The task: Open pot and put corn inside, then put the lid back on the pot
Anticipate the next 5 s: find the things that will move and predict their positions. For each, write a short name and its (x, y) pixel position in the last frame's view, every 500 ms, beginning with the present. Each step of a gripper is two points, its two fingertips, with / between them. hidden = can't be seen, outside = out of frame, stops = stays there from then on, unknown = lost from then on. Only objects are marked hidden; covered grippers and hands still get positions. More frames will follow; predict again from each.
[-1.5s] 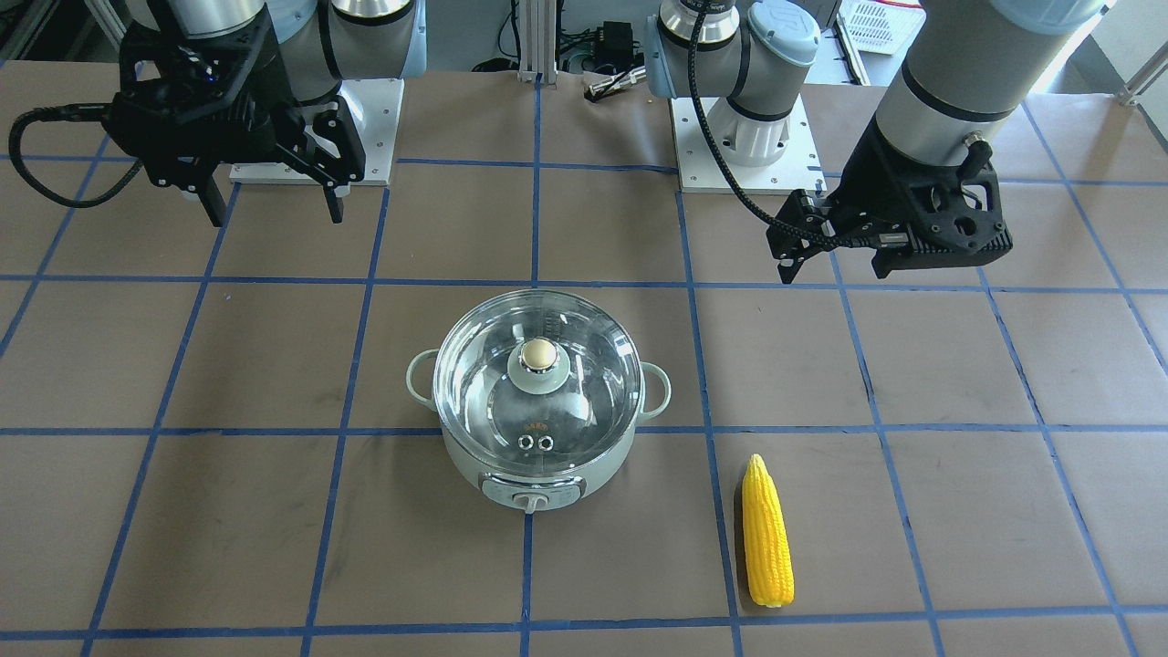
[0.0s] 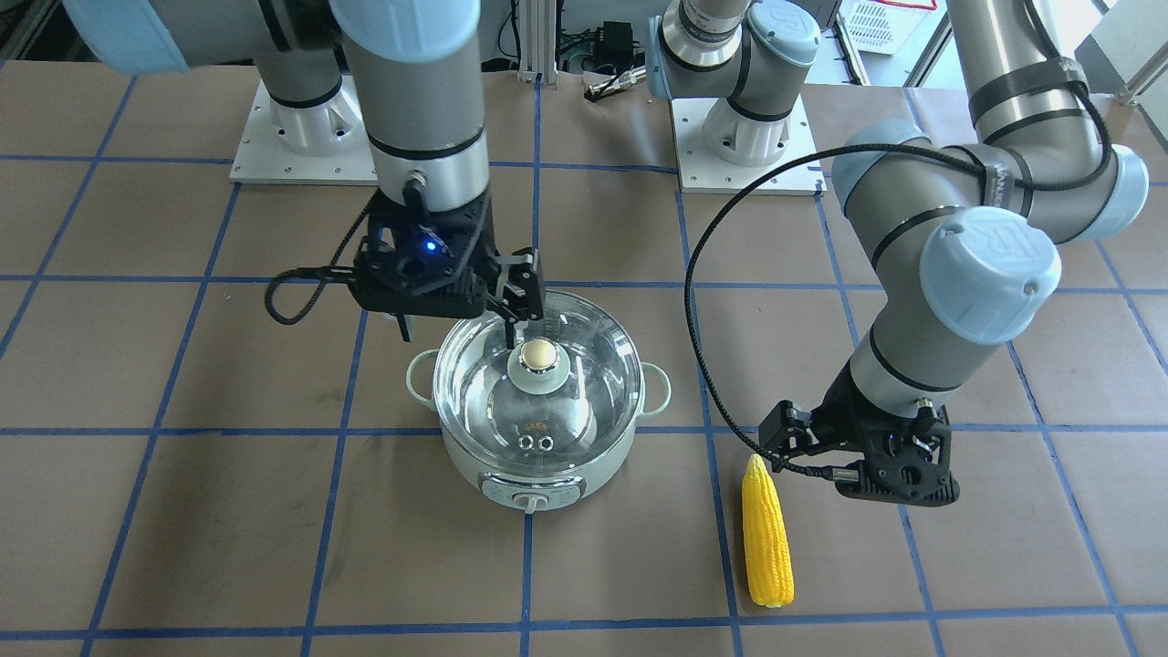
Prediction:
glass pot lid with knob: (538, 378) (538, 378) (538, 378) (534, 377) (485, 368) (435, 359) (321, 339) (113, 301) (42, 281) (30, 268) (30, 270)
yellow corn cob: (766, 533) (766, 533) (766, 533) (769, 529) (798, 486) (827, 444) (789, 401) (649, 359) (583, 356) (547, 369) (536, 383)
robot's left gripper: (861, 479)/(778, 471) (833, 537)/(757, 529) (805, 553)/(735, 545) (786, 557)/(737, 551) (797, 541)/(763, 537) (825, 474)/(797, 472) (819, 417)/(789, 418) (656, 373)/(627, 373) (560, 358)/(533, 357) (547, 380)/(522, 379) (539, 406)/(514, 405)
robot's right gripper: (496, 331)/(405, 321) (549, 358)/(472, 345) (555, 352)/(481, 339) (560, 349)/(491, 337) (558, 344)/(518, 339) (531, 334)/(488, 330) (332, 300)/(279, 300) (88, 267)/(31, 265) (26, 218)/outside (33, 220)/outside (35, 227)/outside

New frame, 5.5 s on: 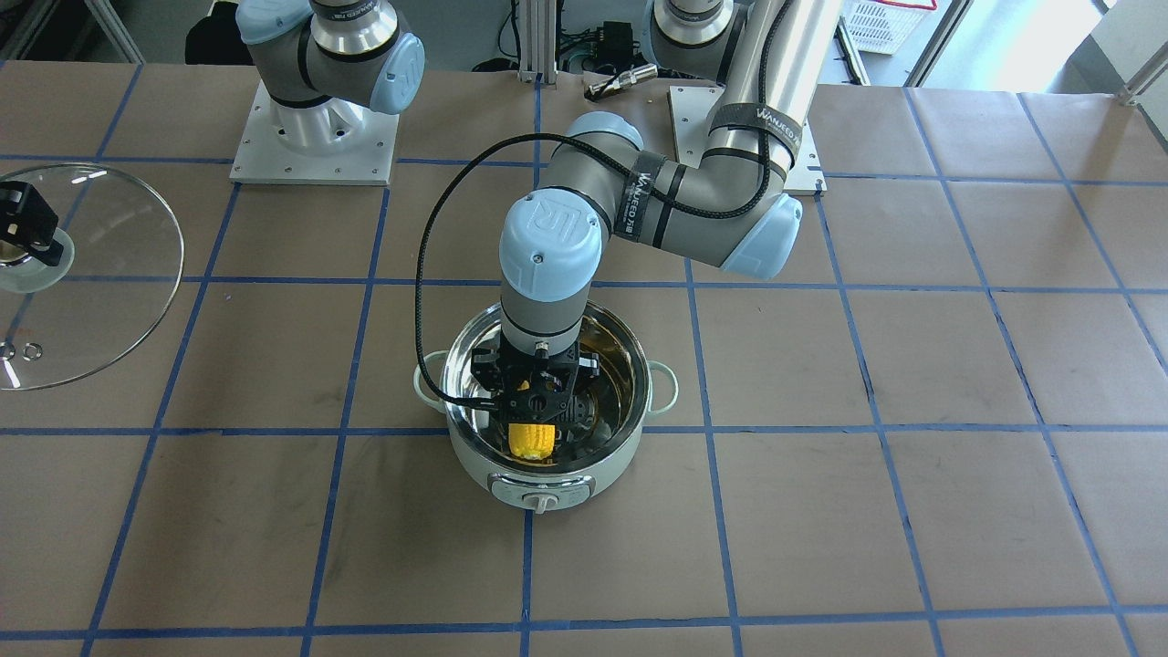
glass pot lid with knob: (33, 277) (51, 280) (116, 290) (195, 302) (312, 323) (457, 350) (545, 369) stops
robot's left gripper: (540, 409)/(513, 408) (561, 401)/(497, 398) (582, 373)/(504, 371) (713, 367)/(626, 368) (857, 346)/(765, 349) (894, 320)/(799, 325) stops
robot's right gripper: (37, 233)/outside (54, 238)/outside (92, 244)/(38, 238) (181, 260)/(128, 251) (345, 305)/(296, 297) (513, 319)/(469, 319) (567, 323)/(526, 325) (560, 332)/(519, 332) stops

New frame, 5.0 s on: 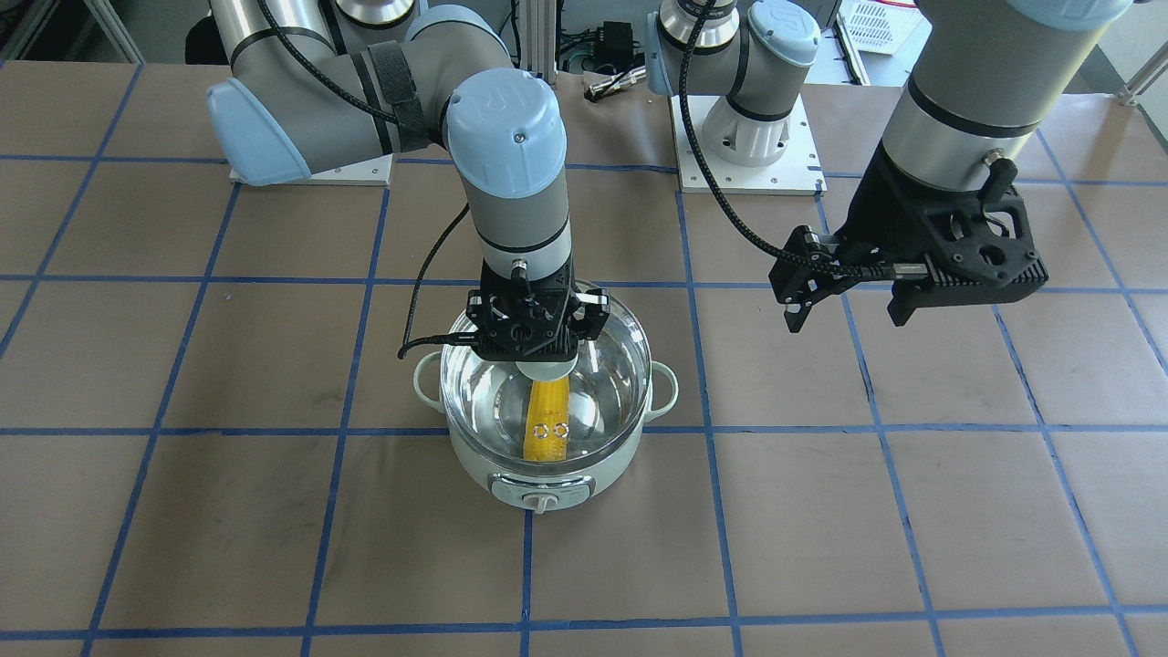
robot's right gripper: (555, 332)/(515, 330) (557, 333)/(516, 332) (557, 336)/(516, 334) (557, 336)/(517, 334) (557, 337)/(517, 336) (558, 338)/(515, 337) (561, 338)/(510, 336) (534, 340)/(473, 340) (432, 263)/(359, 264) (351, 203)/(264, 207) (336, 203)/(245, 208)

